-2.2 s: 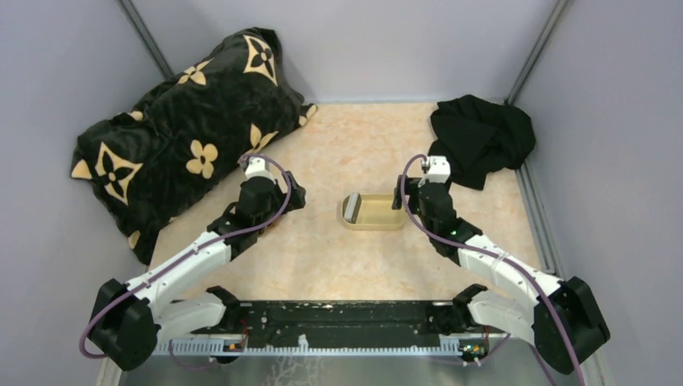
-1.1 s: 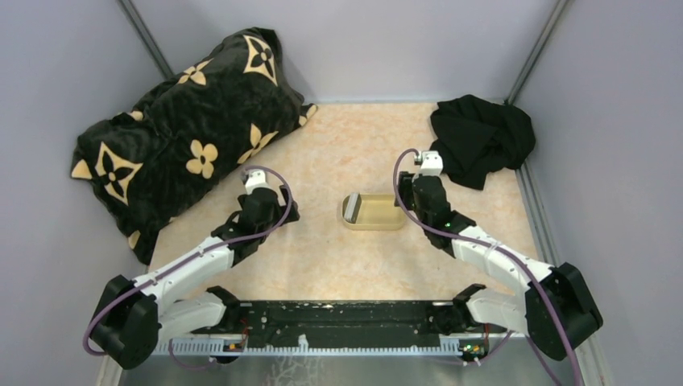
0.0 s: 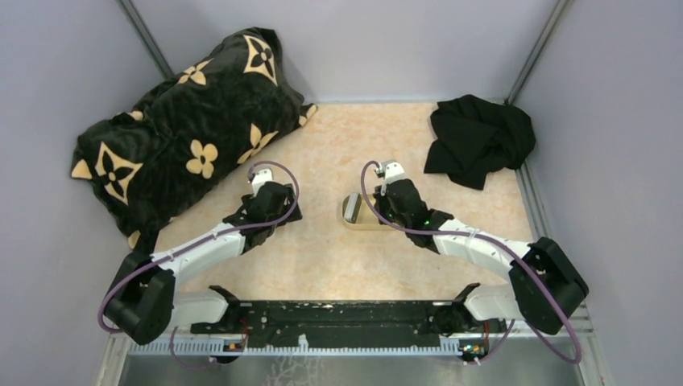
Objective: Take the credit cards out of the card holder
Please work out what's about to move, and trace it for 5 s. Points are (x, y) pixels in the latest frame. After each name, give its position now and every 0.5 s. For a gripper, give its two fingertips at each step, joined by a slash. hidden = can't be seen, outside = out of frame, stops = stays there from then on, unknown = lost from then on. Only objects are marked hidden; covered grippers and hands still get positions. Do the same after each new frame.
beige oval tray: (374, 212) (374, 212) (374, 212) (374, 207) (374, 202) (374, 202) (374, 202) (373, 201) (367, 196) (362, 190) (360, 187)
stack of black and grey cards: (352, 208) (352, 208) (352, 208) (353, 207) (354, 206) (354, 206) (354, 206) (354, 206) (350, 202) (345, 196) (342, 191)
robot's left gripper: (268, 214)/(294, 207) (269, 212)/(295, 205) (268, 213)/(294, 205) (265, 214)/(291, 207) (265, 215)/(291, 207) (279, 220)/(304, 213) (286, 217)/(311, 211) (287, 215)/(311, 209) (283, 214)/(308, 207) stops
robot's right gripper: (375, 205)/(375, 205) (378, 204)/(378, 204) (377, 203)/(377, 203) (371, 196)/(371, 196) (368, 190)/(368, 190) (378, 181)/(378, 181) (392, 223)/(392, 223) (385, 226)/(385, 226) (373, 214)/(373, 214) (362, 212)/(362, 212) (356, 206)/(356, 206)

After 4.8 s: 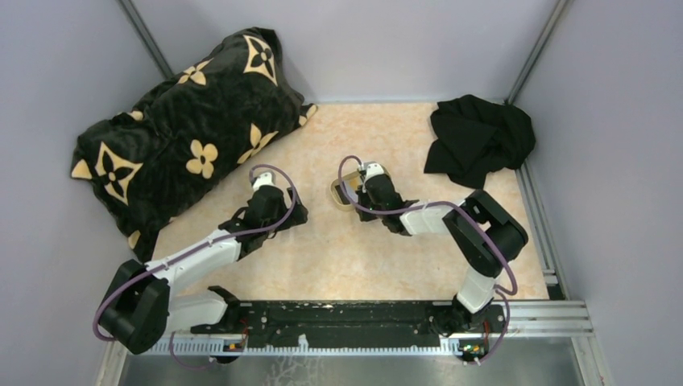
single dark card: hidden (362, 183) (370, 181) (370, 181) (370, 181) (362, 183) (357, 183) (348, 185) (342, 186) (341, 186) hidden
robot's left gripper: (279, 217)/(304, 210) (278, 218)/(303, 210) (282, 208)/(307, 201) (297, 191)/(321, 184) (300, 190)/(323, 183) (302, 190)/(324, 182) (302, 190)/(324, 182) (302, 190)/(324, 182) (300, 193)/(322, 185) (294, 191)/(317, 183) (260, 202)/(283, 190)
robot's right gripper: (357, 209)/(357, 209) (353, 200)/(353, 200) (362, 158)/(364, 157) (375, 171)/(375, 171) (383, 177)/(383, 177) (376, 177)/(376, 177) (365, 180)/(365, 180) (358, 184)/(358, 184) (351, 187)/(351, 187) (351, 168)/(351, 168) (328, 209)/(328, 209)

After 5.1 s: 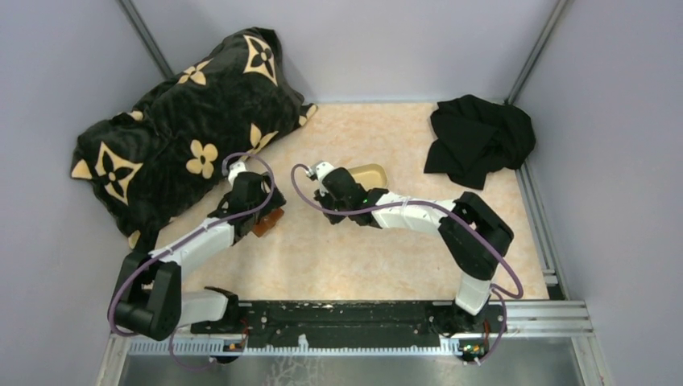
brown leather card holder: (265, 219) (271, 225) (294, 236) (304, 241) (311, 241) (318, 242) (317, 242) (317, 242) (314, 242) (315, 239) (322, 239)
robot's left gripper: (256, 207)/(279, 195) (260, 218)/(275, 207) (293, 228)/(312, 217) (275, 225)/(297, 213) (296, 231)/(318, 223) (294, 244)/(317, 235) (295, 239)/(295, 239) (293, 243)/(293, 243) stops
robot's right gripper: (325, 212)/(326, 212) (325, 207)/(327, 206) (339, 216)/(343, 212) (331, 243)/(331, 243) (325, 246)/(325, 246) (335, 231)/(335, 231) (326, 234)/(332, 227) (322, 240)/(327, 233) (317, 244)/(323, 236) (320, 234)/(320, 234) (329, 236)/(329, 236)

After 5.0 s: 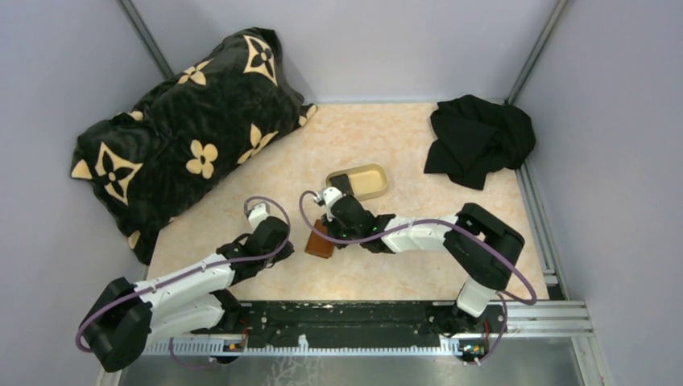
brown leather card holder: (322, 239) (327, 240) (332, 242) (330, 243) (327, 244) (333, 245) (341, 246) (344, 244) (344, 241) (343, 237) (350, 250)
robot's left gripper: (291, 245)/(291, 245) (294, 242)/(295, 241) (297, 234)/(308, 230) (296, 228)/(307, 224) (322, 235)/(330, 232) (345, 237)/(345, 237) (352, 235)/(352, 235) (358, 237)/(358, 237) (358, 239)/(358, 239) (357, 236)/(357, 236) (363, 241)/(363, 241)
robot's right gripper: (329, 236)/(329, 236) (335, 235)/(335, 235) (335, 226)/(335, 226) (326, 220)/(326, 220) (334, 226)/(334, 226) (335, 228)/(339, 225) (356, 213)/(356, 213) (371, 237)/(371, 237) (358, 249)/(358, 249) (355, 244)/(355, 244) (367, 229)/(367, 229)

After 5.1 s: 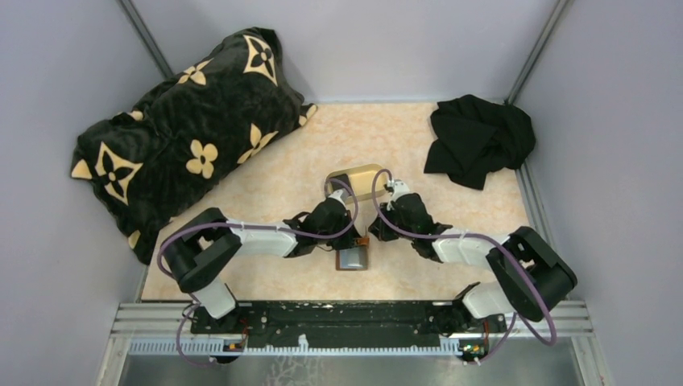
brown leather card holder: (352, 254) (361, 251) (368, 248) (369, 247) (365, 248) (362, 248) (363, 245) (368, 242) (369, 241) (366, 240) (363, 239)
robot's left gripper: (364, 243)/(364, 243) (374, 240)/(374, 240) (377, 239)/(377, 239) (365, 232)/(375, 230) (348, 246)/(355, 244) (350, 247)/(356, 245) (368, 238)/(374, 237) (374, 236)/(380, 234) (375, 235)/(381, 234) stops
robot's right gripper: (370, 227)/(370, 227) (376, 215)/(376, 215) (382, 241)/(382, 241) (383, 248)/(383, 248) (379, 246)/(379, 246) (376, 245)/(376, 245) (372, 246)/(372, 246) (381, 235)/(381, 235) (385, 250)/(385, 250) (385, 253)/(385, 253) (376, 245)/(376, 245)

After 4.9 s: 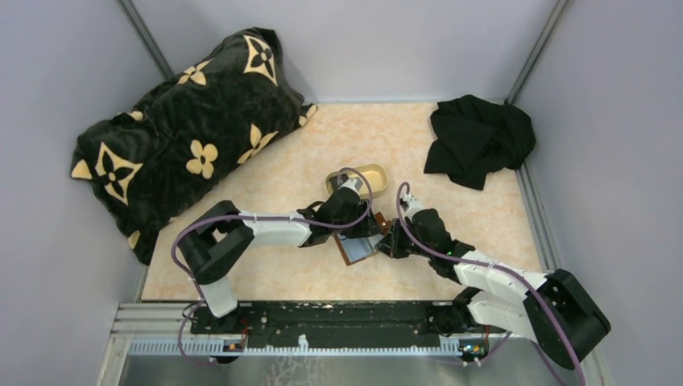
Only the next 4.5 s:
robot's left gripper: (372, 231)/(381, 230) (371, 230)/(381, 229) (364, 225)/(375, 225) (354, 256)/(359, 255) (345, 240)/(352, 238) (343, 234)/(350, 233) (357, 225)/(363, 225) stops
robot's right gripper: (376, 245)/(376, 245) (377, 237)/(377, 237) (378, 228)/(378, 228) (376, 234)/(376, 234) (378, 244)/(378, 244) (377, 243)/(377, 243) stops

